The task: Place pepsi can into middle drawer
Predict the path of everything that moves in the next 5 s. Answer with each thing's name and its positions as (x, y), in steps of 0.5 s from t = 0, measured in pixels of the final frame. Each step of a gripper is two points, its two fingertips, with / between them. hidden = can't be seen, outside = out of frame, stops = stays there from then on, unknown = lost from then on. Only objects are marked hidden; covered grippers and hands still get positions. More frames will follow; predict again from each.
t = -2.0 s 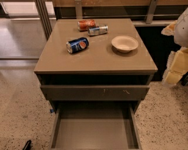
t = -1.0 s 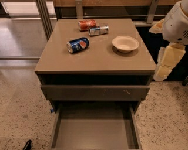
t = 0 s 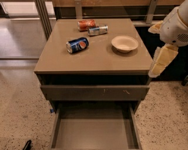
white gripper with yellow fingers: (152, 76)/(149, 30) (137, 64)/(132, 26) (125, 56)/(117, 22) (113, 53)/(103, 22) (107, 51)/(96, 21) (104, 52)/(94, 22) (97, 54)/(87, 27) (88, 56)/(77, 29) (83, 56)/(72, 29) (80, 57)/(71, 30) (80, 57)/(70, 36)

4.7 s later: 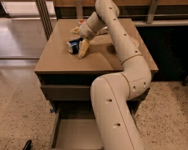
blue Pepsi can: (78, 45) (77, 46) (78, 47) (78, 47) (78, 47) (77, 43) (75, 39) (76, 39) (81, 47) (90, 38) (94, 37)
white gripper with yellow fingers: (80, 57)/(71, 31) (79, 57)/(69, 38) (79, 57)/(69, 41) (78, 57)/(70, 42) (78, 57)/(71, 43) (76, 53)/(69, 38) (75, 49)/(67, 34) (75, 48)/(68, 34) (79, 55)/(75, 41) (87, 47)/(83, 31) (88, 46)/(87, 29)

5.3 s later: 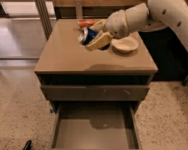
blue Pepsi can: (94, 39) (94, 41) (93, 45) (95, 57) (99, 72) (100, 75) (101, 84) (104, 97) (106, 107) (106, 107) (107, 111)
white gripper with yellow fingers: (88, 49)/(88, 30) (87, 50)/(87, 31) (85, 55)/(88, 35) (85, 65)/(90, 46) (88, 78)/(95, 62) (89, 81)/(96, 65) (90, 90)/(99, 74) (94, 101)/(104, 89) (96, 109)/(106, 98) (97, 109)/(107, 98) (98, 112)/(108, 103)

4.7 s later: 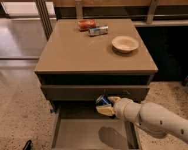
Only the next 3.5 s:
blue Pepsi can: (106, 107) (107, 113) (109, 117) (110, 121) (113, 123) (114, 125) (115, 124) (109, 132)
white gripper with yellow fingers: (97, 109)/(107, 98) (98, 114)/(108, 105) (100, 118)/(110, 110) (102, 121)/(112, 115) (105, 123)/(114, 117) (106, 124)/(115, 118) (107, 124)/(116, 118) (105, 125)/(120, 116)

